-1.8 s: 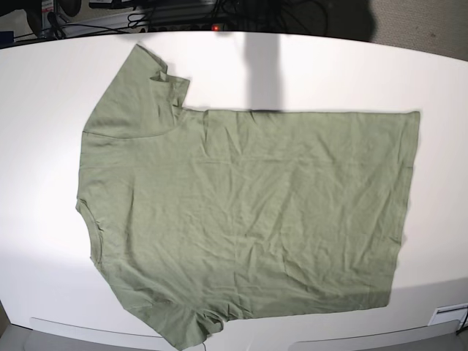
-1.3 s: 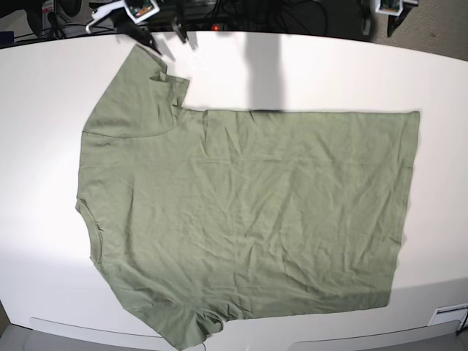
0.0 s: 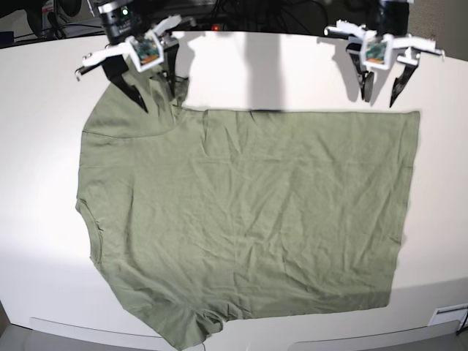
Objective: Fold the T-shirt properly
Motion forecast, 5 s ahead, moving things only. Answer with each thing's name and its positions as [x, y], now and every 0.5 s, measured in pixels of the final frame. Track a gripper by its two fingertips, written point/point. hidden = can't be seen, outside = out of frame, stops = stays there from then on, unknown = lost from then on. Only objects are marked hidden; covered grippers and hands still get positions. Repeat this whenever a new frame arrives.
robot's left gripper: [385, 103]/[363, 97] [367, 101]/[357, 88] [389, 111]/[383, 97] [398, 108]/[391, 94] [391, 103]/[387, 90] [405, 118]/[399, 106] [399, 109]/[399, 108] stops
robot's right gripper: [176, 91]/[155, 103] [145, 74]/[134, 88] [123, 75]/[110, 89] [123, 75]/[110, 88] [123, 65]/[111, 79] [156, 30]/[145, 44] [150, 46]/[138, 60] [152, 46]/[136, 63] [140, 44]/[118, 64] [144, 44]/[124, 64] [164, 31]/[145, 53]

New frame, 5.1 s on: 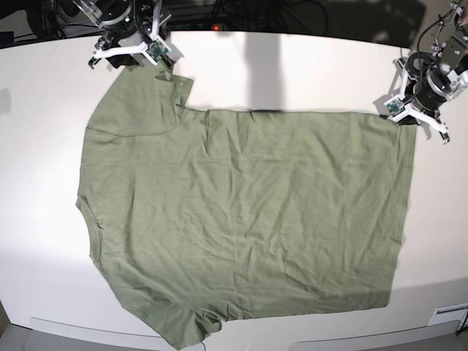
robot's left gripper: [397, 108]/[396, 107] [397, 108]/[396, 107] [397, 108]/[396, 107] [397, 108]/[396, 107] [397, 108]/[396, 107] [397, 108]/[396, 107] [397, 108]/[396, 107] [397, 108]/[396, 107] [407, 108]/[406, 107] [406, 110]/[405, 109] [411, 134]/[410, 134]
robot's right gripper: [164, 32]/[146, 53] [154, 44]/[136, 65] [156, 37]/[144, 58] [154, 37]/[144, 52] [146, 40]/[146, 41] [146, 40]/[146, 41] [142, 40]/[141, 41] [141, 41]/[140, 42] [141, 42]/[141, 43] [143, 67]/[143, 68] [123, 114]/[122, 115]

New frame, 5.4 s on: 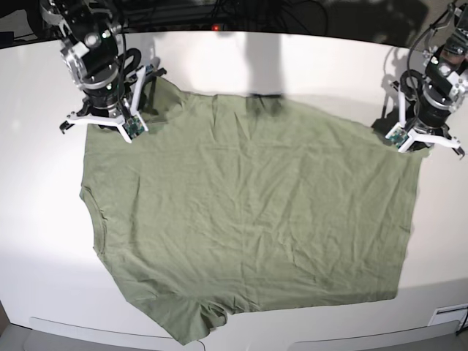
olive green T-shirt: [244, 208] [245, 216] [245, 224] [245, 228] [245, 229] [245, 229] [245, 229] [245, 229] [245, 229] [246, 230] [249, 231]
robot's left gripper: [409, 149]/[408, 148] [402, 164]/[402, 163] [406, 182]/[405, 181] [407, 181]/[406, 180] [400, 182]/[399, 182] [398, 188]/[396, 186] [418, 189]/[408, 183] [403, 183]/[393, 177] stops
robot's right gripper: [125, 130]/[124, 131] [121, 154]/[120, 154] [114, 188]/[114, 189] [113, 201]/[112, 201] [137, 217]/[136, 218] [138, 215]/[137, 216] [138, 214]/[137, 215] [155, 227]/[130, 243] [162, 182]/[143, 202] [153, 171]/[131, 185] [190, 213]/[167, 226]

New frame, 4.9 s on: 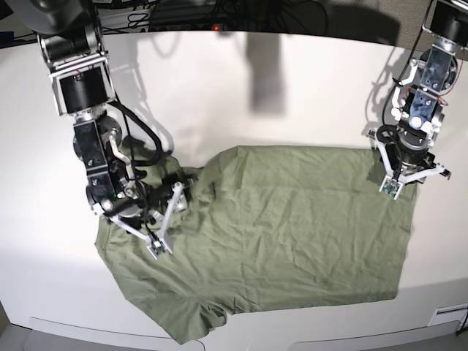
olive green T-shirt: [249, 231] [248, 231] [246, 230] [242, 221] [238, 198] [241, 171] [243, 157] [241, 152] stops
robot's left gripper: [404, 183]/[394, 177] [404, 182]/[394, 176] [377, 164]/[366, 160] [378, 149]/[367, 144] [379, 121]/[369, 116] [379, 70]/[368, 64] [384, 55]/[374, 49] [380, 53]/[370, 47] [378, 51]/[368, 46] [378, 50]/[368, 45] [382, 56]/[372, 51]
robot's right gripper: [187, 206]/[164, 219] [195, 212]/[173, 225] [173, 172]/[152, 185] [165, 157]/[144, 170] [139, 128]/[116, 139] [142, 96]/[119, 109] [146, 70]/[123, 84] [148, 58]/[125, 73] [147, 57]/[124, 72] [148, 56]/[125, 71] [151, 64]/[128, 79]

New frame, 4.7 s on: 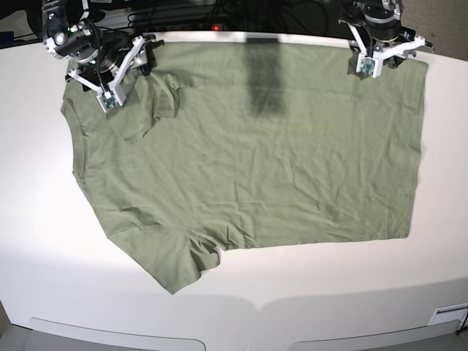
robot's left gripper: [378, 50]/[368, 45] [391, 65]/[381, 60] [412, 94]/[401, 91] [424, 97]/[413, 96] [424, 97]/[413, 96] [422, 101]/[411, 100] [415, 121]/[403, 120] [408, 161]/[389, 156] [423, 162]/[397, 159] [428, 167]/[396, 163] [395, 190]/[362, 180]
robot's right gripper: [149, 57]/[126, 72] [152, 72]/[129, 87] [150, 108]/[126, 123] [149, 109]/[125, 124] [156, 111]/[132, 127] [153, 121]/[129, 136] [156, 156]/[131, 170] [156, 164]/[131, 177] [172, 158]/[146, 170] [177, 151]/[145, 166] [176, 172]/[144, 188]

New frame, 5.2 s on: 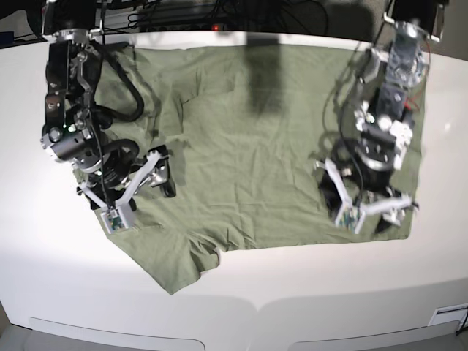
robot's left gripper: [369, 228]/[336, 212] [412, 273]/[386, 268] [413, 215]/[391, 211] [397, 216]/[374, 212] [392, 216]/[370, 216] [391, 219]/[370, 220] [388, 221]/[368, 225] [387, 245]/[386, 245] [383, 223]/[382, 223] stops
robot's right gripper: [173, 196]/[140, 211] [171, 203]/[137, 218] [171, 202]/[137, 217] [172, 200]/[139, 215] [172, 200]/[139, 215] [172, 200]/[139, 215] [172, 200]/[139, 215] [172, 199]/[139, 214] [167, 211]/[133, 227] [127, 240]/[96, 246] [104, 240]/[76, 237]

